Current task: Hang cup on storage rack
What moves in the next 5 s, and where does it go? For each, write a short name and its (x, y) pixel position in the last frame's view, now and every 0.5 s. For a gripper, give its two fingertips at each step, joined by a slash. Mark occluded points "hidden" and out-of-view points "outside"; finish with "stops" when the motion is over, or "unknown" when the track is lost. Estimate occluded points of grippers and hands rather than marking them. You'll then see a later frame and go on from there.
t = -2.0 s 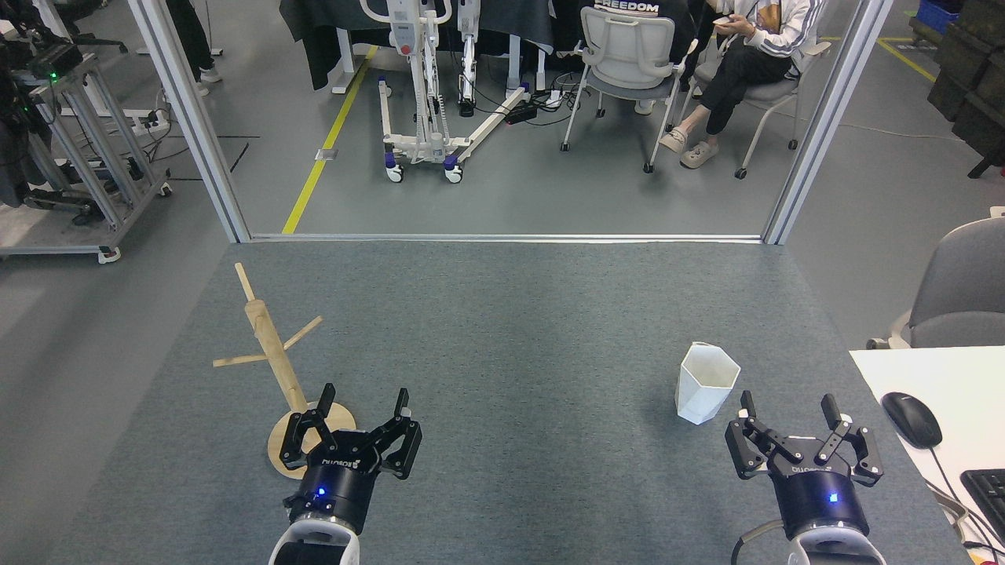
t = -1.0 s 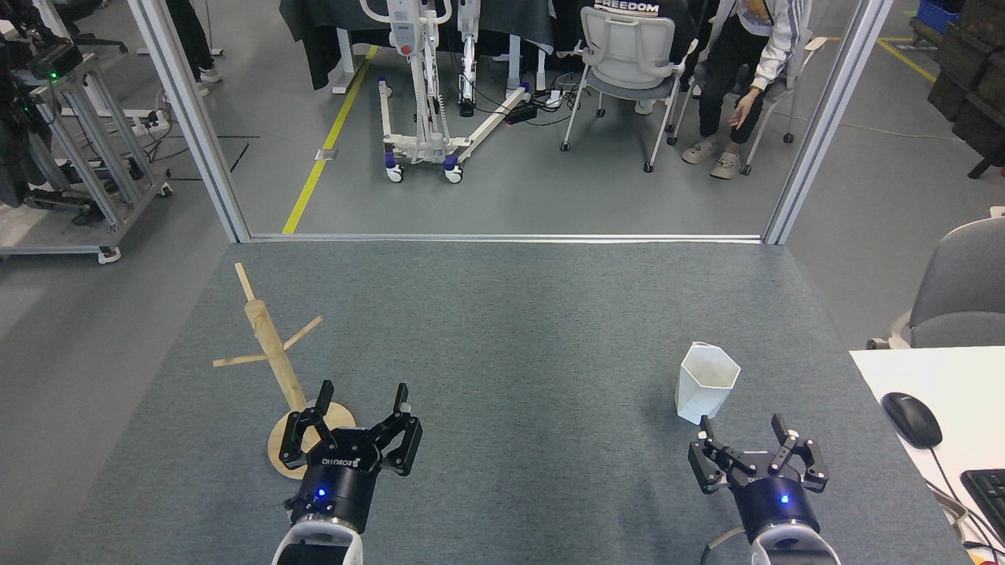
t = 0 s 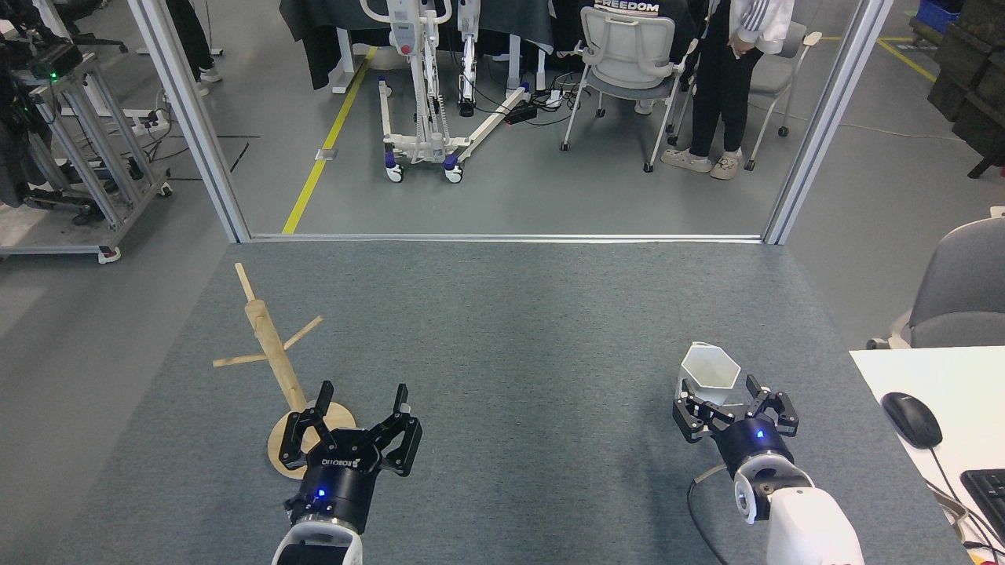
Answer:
white hexagonal cup: (705, 383) (704, 380) (705, 378) (705, 376) (706, 372) (711, 357) (726, 337) (670, 287) (587, 261) (540, 270) (521, 272)
robot's left gripper: (335, 381)/(403, 384) (335, 381)/(403, 384) (335, 381)/(403, 384) (333, 375)/(402, 379) (334, 375)/(403, 379) (334, 376)/(403, 379) (349, 377)/(417, 384) (426, 381)/(491, 399) (447, 366)/(514, 376) (468, 345)/(533, 355) (476, 315)/(542, 326)
robot's right gripper: (748, 381)/(690, 386) (737, 376)/(680, 381) (739, 368)/(682, 372) (737, 368)/(681, 374) (713, 366)/(701, 368) (715, 346)/(715, 346) (738, 326)/(738, 326) (671, 276)/(671, 276) (586, 252)/(586, 252) (539, 263)/(539, 263) (524, 261)/(524, 261)

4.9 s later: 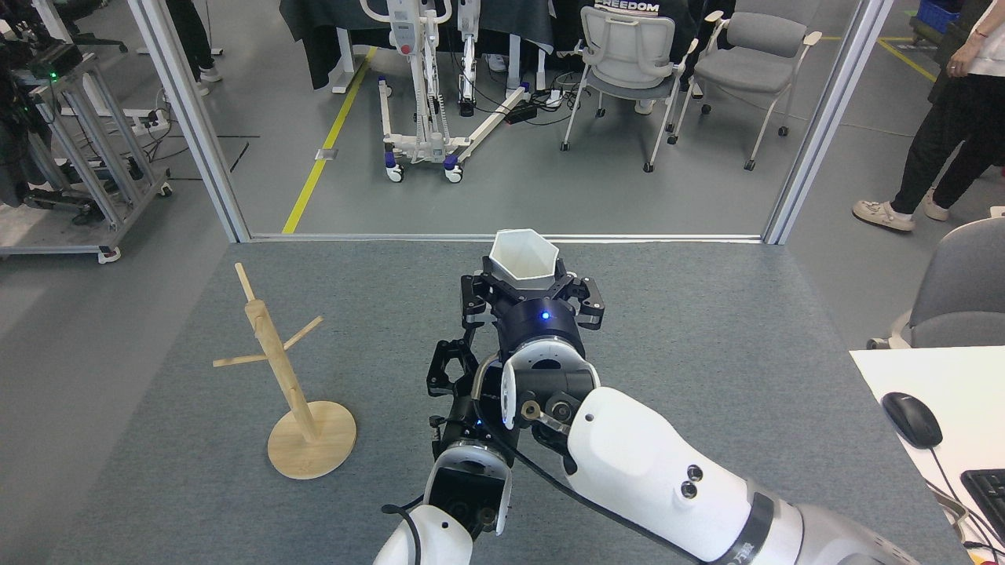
white hexagonal cup: (523, 273) (512, 268) (492, 260) (494, 262) (495, 263) (491, 268) (486, 274) (489, 275) (498, 274) (509, 281) (513, 291)
robot's left gripper: (476, 318)/(542, 329) (481, 307)/(547, 319) (479, 304)/(544, 315) (473, 316)/(537, 326) (451, 303)/(517, 307) (451, 291)/(519, 295) (461, 278)/(508, 279) (495, 283)/(495, 283) (516, 284)/(516, 284) (522, 290)/(522, 290) (523, 289)/(523, 289)
robot's right gripper: (526, 262)/(526, 262) (514, 259)/(514, 259) (497, 261)/(497, 261) (496, 263)/(496, 263) (497, 264)/(497, 264) (495, 268)/(495, 268) (488, 272)/(488, 272) (522, 276)/(458, 275) (527, 251)/(449, 254) (639, 154)/(553, 152) (801, 242)/(727, 240)

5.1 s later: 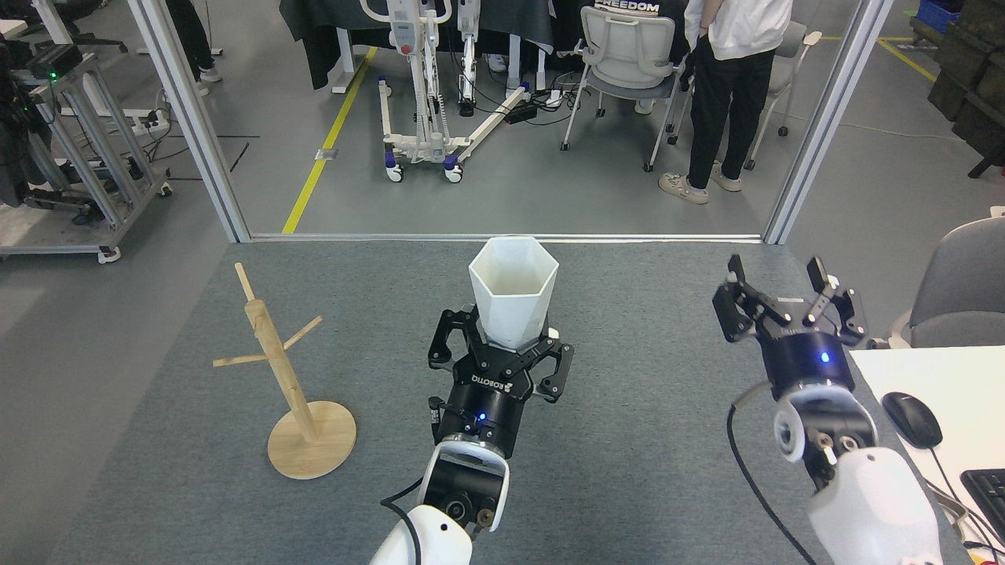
white hexagonal cup: (513, 292) (425, 317) (296, 356) (254, 392) (242, 402) (244, 403) (228, 388) (228, 387) (231, 391) (238, 395) (243, 397)
robot's left gripper: (516, 290)/(516, 290) (425, 309)/(425, 309) (291, 346)/(291, 346) (249, 380)/(255, 379) (233, 397)/(246, 395) (237, 400)/(249, 399) (212, 383)/(224, 381) (220, 386)/(232, 384) (220, 392)/(233, 390) (229, 394)/(241, 392) (234, 395)/(246, 394)
robot's right gripper: (814, 272)/(742, 271) (836, 392)/(768, 391) (846, 412)/(778, 407) (843, 411)/(776, 407) (830, 413)/(764, 408) (829, 412)/(763, 407) (830, 412)/(763, 407) (834, 409)/(768, 404) (837, 410)/(771, 403) stops

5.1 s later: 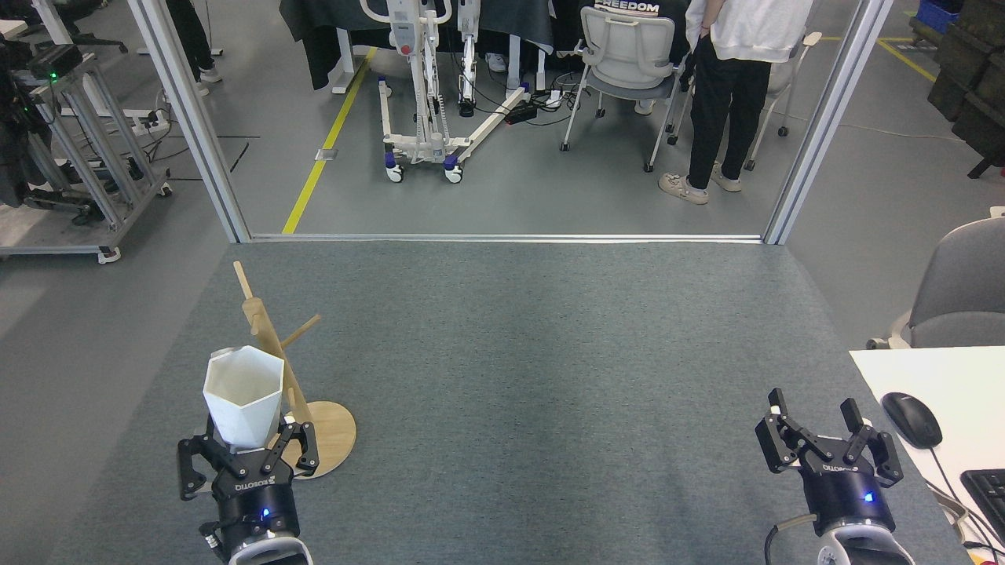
white hexagonal cup: (243, 397) (237, 398) (220, 399) (210, 398) (214, 396) (222, 399) (230, 399) (239, 396) (246, 390) stops
robot's left gripper: (234, 396)/(246, 395) (228, 395)/(240, 393) (211, 399)/(225, 397) (200, 401)/(215, 398) (207, 398)/(222, 396) (215, 397)/(230, 395) (224, 400)/(241, 398) (198, 414)/(274, 406) (216, 422)/(289, 418) (311, 453)/(376, 462) (399, 395)/(468, 410)
robot's right gripper: (847, 404)/(779, 395) (853, 396)/(785, 387) (851, 397)/(784, 388) (850, 397)/(783, 388) (851, 382)/(783, 373) (848, 372)/(780, 363) stops

